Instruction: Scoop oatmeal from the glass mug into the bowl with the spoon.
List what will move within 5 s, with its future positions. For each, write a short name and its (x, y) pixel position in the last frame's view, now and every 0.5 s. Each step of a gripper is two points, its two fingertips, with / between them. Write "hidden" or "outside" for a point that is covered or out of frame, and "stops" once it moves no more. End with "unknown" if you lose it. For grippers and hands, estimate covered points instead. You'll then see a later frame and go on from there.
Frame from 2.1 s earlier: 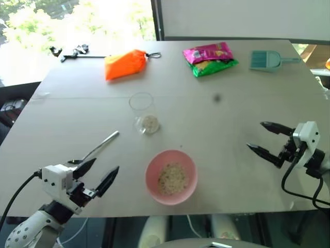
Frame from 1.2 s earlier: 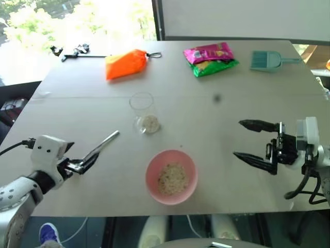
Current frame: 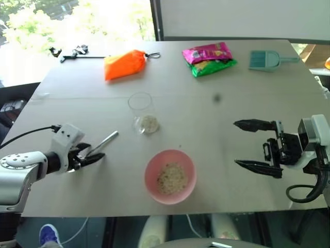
metal spoon: (92, 152) (87, 122) (95, 85) (160, 50) (174, 47) (178, 53) (189, 48) (215, 40) (227, 52) (228, 52) (228, 55)
glass mug: (144, 114) (144, 114) (144, 114) (139, 114) (139, 114) (139, 114) (137, 115) (134, 116) (141, 114) stops
left gripper: (91, 145)/(105, 154) (89, 117)/(94, 121) (97, 81)/(100, 84) (159, 49)/(162, 52) (173, 46)/(175, 50) (176, 51)/(179, 56) (140, 52)/(149, 59) (82, 70)/(100, 75) (105, 128)/(121, 131) (127, 122)/(142, 127) (118, 121)/(135, 124)
right gripper: (235, 161)/(234, 123) (222, 137)/(228, 106) (207, 104)/(217, 82) (188, 61)/(186, 52) (183, 48)/(180, 41) (184, 42)/(181, 36) (199, 38)/(196, 33) (229, 30)/(227, 24) (238, 44)/(236, 38) (240, 43)/(238, 38) (239, 47)/(237, 42)

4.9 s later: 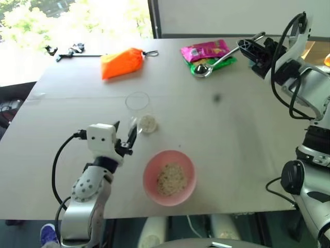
metal spoon: (228, 55) (228, 56) (227, 58) (226, 60) (218, 63) (197, 70) (177, 77) (169, 98) (170, 105) (175, 104) (175, 105)
glass mug: (141, 114) (140, 114) (136, 116) (133, 117) (137, 113) (150, 106) (162, 99) (166, 102) (168, 106) (171, 108) (171, 108)
left gripper: (120, 120)/(137, 123) (112, 123)/(129, 124) (104, 120)/(121, 120) (106, 116)/(118, 116) (116, 109)/(120, 110) (129, 97)/(133, 98) (142, 84)/(145, 87) (149, 85)/(152, 87) (153, 87)/(156, 89) (156, 89)/(159, 92) (156, 89)/(159, 92)
right gripper: (239, 47)/(237, 42) (239, 48)/(237, 43) (237, 50)/(236, 44) (236, 51)/(235, 46) (226, 55)/(224, 50) (202, 61)/(200, 57) (178, 67)/(176, 63) (165, 91)/(168, 87) (166, 98)/(168, 94) (174, 93)/(176, 90) (172, 96)/(174, 92)

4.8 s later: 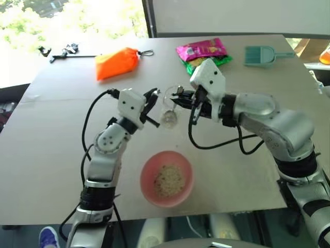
metal spoon: (174, 107) (176, 102) (178, 96) (178, 92) (177, 93) (178, 95) (177, 111) (178, 127) (178, 141) (178, 139) (179, 101)
glass mug: (172, 106) (170, 110) (166, 114) (160, 121) (156, 125) (153, 126) (150, 125) (147, 123) (146, 121) (146, 120) (149, 122)
left gripper: (157, 88)/(159, 91) (156, 90)/(159, 93) (152, 94)/(155, 97) (146, 101)/(148, 104) (142, 104)/(144, 107) (139, 105)/(142, 108) (136, 104)/(139, 107) (133, 102)/(135, 105) (131, 100)/(133, 103) (131, 98)/(134, 101) (134, 100)/(136, 103)
right gripper: (170, 99)/(172, 95) (176, 90)/(177, 87) (182, 82)/(182, 79) (184, 77)/(184, 74) (184, 77)/(183, 74) (183, 78)/(183, 75) (181, 94)/(181, 91) (178, 114)/(179, 111) (176, 131)/(177, 127) (178, 131)/(178, 126) (185, 89)/(184, 84)

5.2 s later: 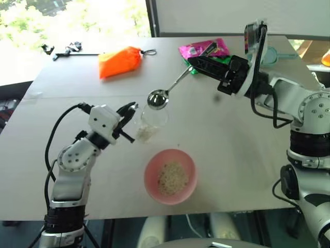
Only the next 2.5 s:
metal spoon: (179, 78) (170, 92) (157, 104) (138, 105) (117, 113) (124, 116)
glass mug: (151, 123) (151, 117) (148, 112) (132, 110) (113, 118) (118, 120)
left gripper: (135, 102)/(138, 105) (133, 99)/(136, 102) (128, 98)/(131, 101) (110, 103)/(115, 104) (91, 114)/(96, 114) (78, 126)/(106, 126)
right gripper: (189, 63)/(188, 59) (175, 76)/(175, 73) (175, 90)/(181, 81) (199, 106)/(213, 89) (226, 138)/(241, 121) (226, 142)/(241, 125)

